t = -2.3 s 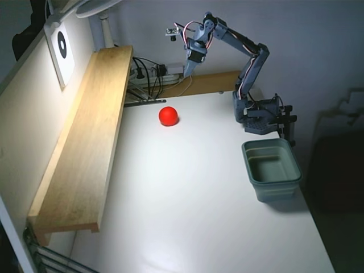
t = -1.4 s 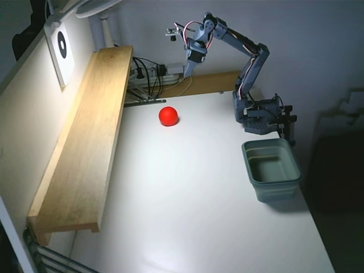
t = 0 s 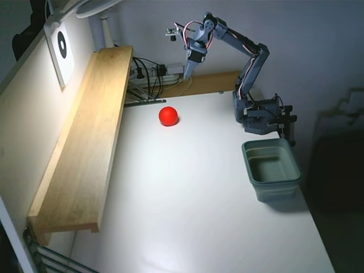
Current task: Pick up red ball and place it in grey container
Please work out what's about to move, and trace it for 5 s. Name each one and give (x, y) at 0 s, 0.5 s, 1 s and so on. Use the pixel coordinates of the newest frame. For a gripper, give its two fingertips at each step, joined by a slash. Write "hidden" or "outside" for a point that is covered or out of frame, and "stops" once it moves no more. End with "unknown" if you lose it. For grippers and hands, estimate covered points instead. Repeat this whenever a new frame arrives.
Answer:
gripper: (184, 78)/(184, 81) (185, 75)/(183, 86) (188, 70)/(181, 80) (187, 70)/(180, 81) (180, 77)/(173, 87) (172, 79)/(165, 89) (175, 94)/(168, 105) (177, 104)/(170, 115) (178, 101)/(170, 112) (178, 102)/(169, 113) (171, 105)/(163, 116)

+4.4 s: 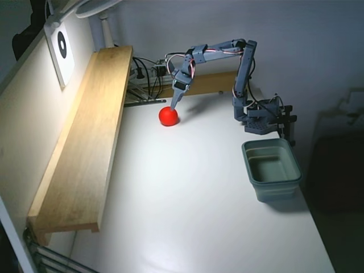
red ball: (168, 116) (168, 116) (168, 116) (168, 116) (168, 116) (170, 115) (170, 112) (166, 98) (162, 84) (159, 78) (160, 90)
gripper: (178, 101)/(169, 112) (173, 104)/(164, 115) (168, 105)/(159, 115) (170, 114)/(161, 125) (171, 117)/(162, 128) (170, 118)/(164, 125) (171, 114)/(166, 121) (167, 99)/(161, 106) (164, 84)/(158, 91) (164, 78)/(157, 85) (157, 95)/(156, 103)

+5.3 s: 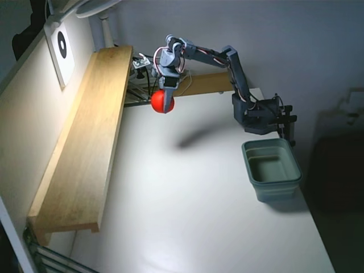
red ball: (163, 101) (187, 118) (231, 125) (267, 127) (268, 127) (269, 162) (267, 171) stops
gripper: (160, 107)/(164, 114) (181, 124)/(194, 131) (223, 136)/(243, 139) (272, 137)/(294, 135) (256, 138)/(278, 138) (256, 137)/(287, 136) (256, 137)/(288, 136) (247, 137)/(277, 137) (219, 128)/(241, 132) (192, 112)/(203, 116) (181, 95)/(184, 98)

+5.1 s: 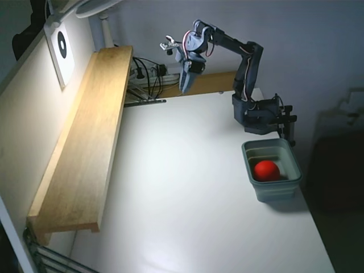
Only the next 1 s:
gripper: (181, 92)/(183, 95) (182, 82)/(182, 83) (185, 77)/(185, 77)

